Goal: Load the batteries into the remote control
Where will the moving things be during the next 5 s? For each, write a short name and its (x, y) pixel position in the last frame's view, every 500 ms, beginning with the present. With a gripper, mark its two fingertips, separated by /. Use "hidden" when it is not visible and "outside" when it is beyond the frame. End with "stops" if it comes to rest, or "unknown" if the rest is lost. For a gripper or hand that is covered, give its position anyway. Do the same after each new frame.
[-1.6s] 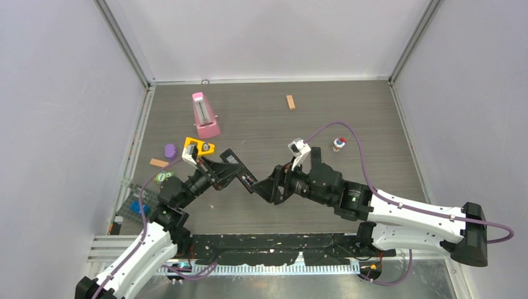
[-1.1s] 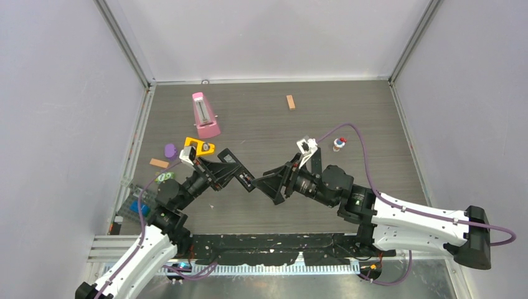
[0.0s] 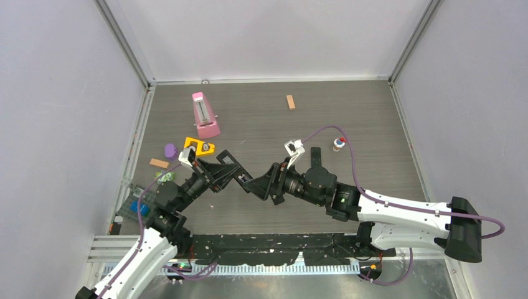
robot's right gripper: (244, 185)/(256, 179) (247, 181)/(257, 177) (246, 184)/(254, 181) (243, 181)/(249, 180) (239, 181)/(248, 180) (244, 182)/(250, 181) (244, 183)/(246, 184) (242, 181)/(248, 184) (245, 184)/(254, 181) (240, 187)/(242, 186) (238, 188)/(244, 186)

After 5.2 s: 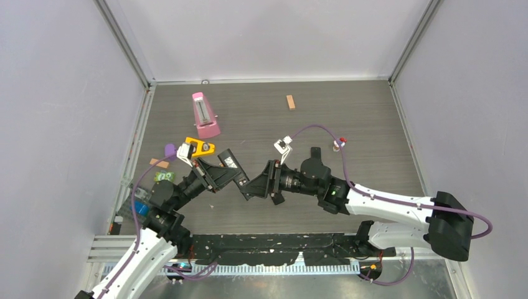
black remote control with buttons: (236, 174) (237, 176) (235, 176) (232, 178) (225, 182) (224, 183) (225, 182) (227, 182) stops
black battery cover: (276, 196) (276, 196) (276, 196) (276, 196) hidden hidden hidden (257, 191) (244, 191) (237, 190) (236, 189)
robot's left gripper: (240, 169)/(239, 168) (240, 170)/(240, 170) (240, 170)/(240, 169) (230, 175)/(231, 174) (224, 179)/(226, 178) (224, 179)/(226, 178) (224, 179)/(226, 178) (228, 178)/(229, 177) (231, 177)/(233, 176) stops
robot's right gripper: (241, 189)/(247, 187) (248, 188)/(252, 186) (248, 188)/(255, 185) (263, 184)/(278, 180) (271, 201)/(288, 191) (273, 204)/(287, 196) (274, 202)/(284, 198) (262, 200)/(270, 193) (247, 204)/(255, 196) (241, 203)/(249, 194) (240, 203)/(249, 194)

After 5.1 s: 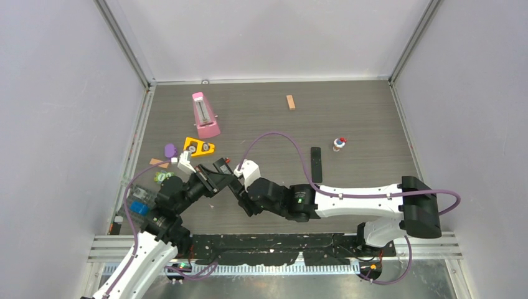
robot's left gripper: (233, 176)/(234, 175) (234, 177)/(235, 176) (235, 177)/(236, 176) (236, 177)/(236, 176) (236, 179)/(236, 178) (236, 178)/(236, 176) (235, 173)/(235, 172) (234, 171)/(234, 169) (231, 168)/(230, 166) stops
robot's right gripper: (240, 203)/(249, 194) (240, 203)/(249, 194) (240, 202)/(249, 193) (237, 204)/(249, 193) (234, 204)/(252, 189) (239, 196)/(260, 185) (245, 189)/(261, 191) (239, 184)/(248, 188) (234, 181)/(237, 183) (230, 179)/(233, 181) (229, 179)/(232, 183)

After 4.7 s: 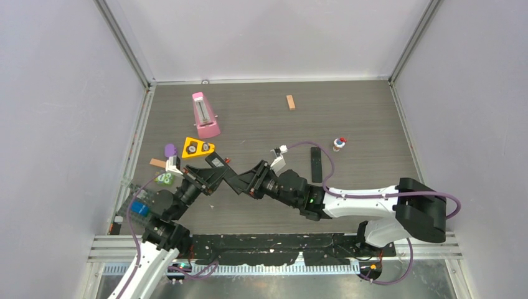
black remote control with buttons: (225, 173) (228, 177) (231, 182) (232, 187) (240, 181) (254, 168) (268, 154) (280, 142) stops
black battery cover: (235, 183) (236, 190) (237, 196) (237, 201) (244, 195) hidden hidden hidden hidden hidden hidden
robot's left gripper: (228, 168)/(228, 167) (228, 170)/(228, 170) (233, 176)/(233, 175) (237, 183)/(237, 184) (235, 182)/(237, 185) (209, 173)/(226, 168) (208, 179)/(226, 174) (208, 181)/(226, 175) (207, 182)/(226, 176) (208, 183)/(226, 178) (211, 186)/(228, 181)
robot's right gripper: (229, 178)/(232, 181) (231, 181)/(238, 186) (238, 194)/(248, 184) (238, 204)/(241, 198) (239, 202)/(240, 200) (270, 159)/(273, 158) (289, 147)/(291, 146) (286, 148)/(289, 146) (277, 155)/(289, 149) (305, 161)/(323, 159) (311, 171)/(321, 171)

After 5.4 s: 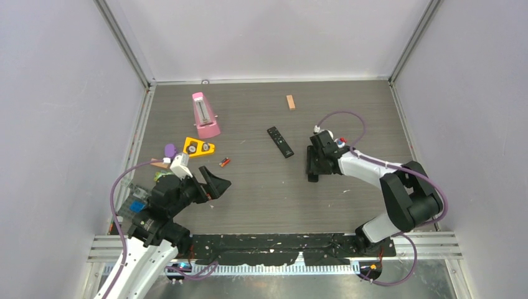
slim black remote control: (313, 164) (282, 162) (252, 170) (241, 172) (238, 174) (232, 175) (230, 176) (231, 175) (238, 166) (231, 168) (230, 169)
robot's left gripper: (212, 186)/(230, 181) (225, 176)/(238, 177) (237, 161)/(244, 165) (241, 160)/(245, 162) (245, 163)/(247, 163) (233, 167)/(237, 164) (230, 171)/(235, 167) (229, 171)/(237, 163) (230, 160)/(235, 160) stops
robot's right gripper: (307, 171)/(317, 172) (278, 169)/(283, 169) (256, 181)/(255, 180) (245, 182)/(244, 181) (243, 185)/(245, 183) (244, 184)/(255, 172) (233, 192)/(247, 178) (237, 188)/(239, 185) (241, 181)/(243, 180) (235, 184)/(236, 183) (232, 182)/(235, 180)

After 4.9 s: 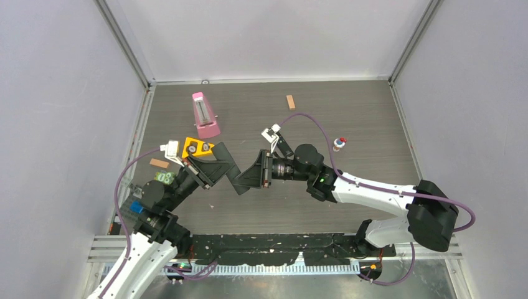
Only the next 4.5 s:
slim black remote control: (230, 168) (231, 171) (231, 175) (228, 176) (223, 172) (215, 164) (203, 161) (191, 165) (185, 168) (182, 172)
black battery cover: (240, 185) (241, 187) (242, 190) (241, 190) (235, 206) (224, 235) (221, 242) (221, 242) hidden hidden
robot's left gripper: (233, 161)/(233, 161) (232, 161)/(232, 161) (230, 166)/(230, 165) (225, 169)/(225, 169) (211, 156)/(211, 155) (210, 154)/(211, 153) (201, 156)/(202, 155) (186, 159)/(187, 158) (183, 164)/(185, 163) (179, 167)/(181, 166)
robot's right gripper: (233, 182)/(235, 181) (230, 180)/(230, 180) (233, 184)/(233, 184) (232, 185)/(232, 185) (242, 194)/(243, 193) (241, 188)/(244, 189) (227, 212)/(238, 204) (231, 239)/(241, 227) (226, 243)/(234, 239) (229, 240)/(230, 240)

